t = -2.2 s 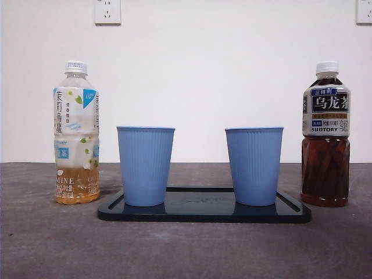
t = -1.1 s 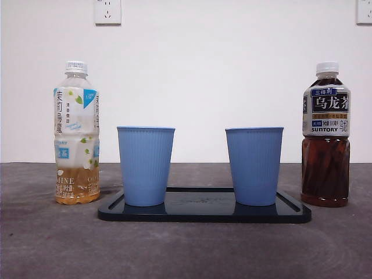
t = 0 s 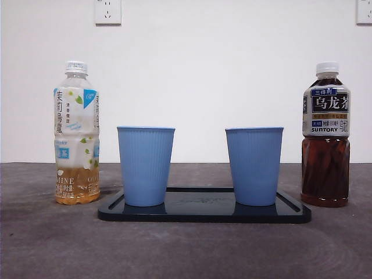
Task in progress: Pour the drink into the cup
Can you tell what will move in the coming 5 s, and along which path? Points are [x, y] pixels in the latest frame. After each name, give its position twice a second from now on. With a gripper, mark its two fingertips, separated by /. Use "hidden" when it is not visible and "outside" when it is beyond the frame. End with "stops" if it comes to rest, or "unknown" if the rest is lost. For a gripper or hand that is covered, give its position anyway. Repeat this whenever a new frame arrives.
dark oolong tea bottle: [325, 136] [325, 136] [325, 136] [325, 136] [326, 136] [329, 136] [334, 114] [341, 74] [346, 64] [345, 76] [342, 83]
right gripper: outside [342, 78]/[371, 99] [321, 127]/[371, 142] [308, 148]/[362, 159] [305, 152]/[351, 161] [306, 148]/[341, 155] [314, 126]/[343, 127] [338, 93]/[358, 86] [363, 87]/[371, 76] [369, 96]/[371, 84] [365, 100]/[371, 87]

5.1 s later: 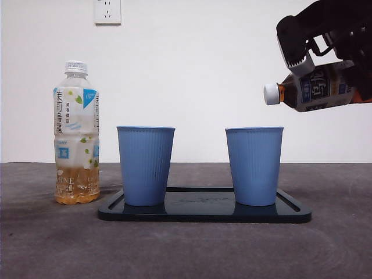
dark oolong tea bottle: [342, 84] [338, 86] [328, 72] [326, 57] [327, 123] [319, 136] [326, 136] stops
left gripper: outside outside outside outside outside outside outside outside [50, 47]/[7, 75] [87, 129]/[41, 143] [99, 153]/[58, 161]
right gripper: [364, 101]/[371, 87] [360, 104]/[370, 91] [339, 92]/[357, 82] [309, 74]/[338, 69] [307, 135]/[337, 136] [298, 149]/[328, 151] [296, 155]/[332, 156] [304, 156]/[345, 157] [319, 141]/[363, 145] [342, 73]/[371, 92] [357, 42]/[371, 65]

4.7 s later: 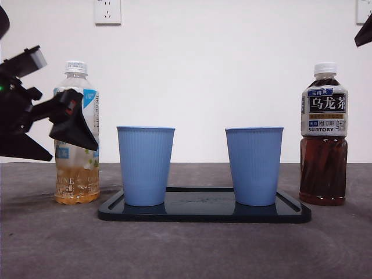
light jasmine tea bottle: [77, 135] [76, 135] [70, 133] [54, 95] [45, 62] [43, 64] [53, 80] [63, 92] [64, 92] [69, 88] [64, 57]
left gripper: [97, 149]/[52, 159] [101, 156]/[63, 163] [92, 157]/[63, 160] [62, 125]/[35, 121] [32, 93]/[12, 84] [20, 92]/[5, 81] [25, 105]/[13, 93] [33, 114]/[22, 101] [37, 115]/[26, 103] [64, 116]/[46, 107] [85, 86]/[55, 88]

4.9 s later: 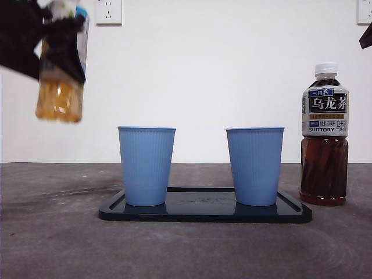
light jasmine tea bottle: [63, 51] [70, 95] [78, 129] [78, 134] stops
left gripper: [84, 81]/[53, 83] [94, 122]/[63, 126] [101, 154]/[70, 157] [102, 158]/[71, 162] [104, 167]/[56, 172] [80, 123]/[25, 134] [46, 48]/[1, 69] [12, 47]/[0, 73] [12, 45]/[0, 71] outside outside
right gripper: [360, 46]/[371, 69] [361, 47]/[371, 70] [361, 47]/[371, 70] [361, 47]/[371, 70] [361, 47]/[371, 70] [364, 47]/[371, 71] [353, 40]/[371, 63] outside outside outside outside

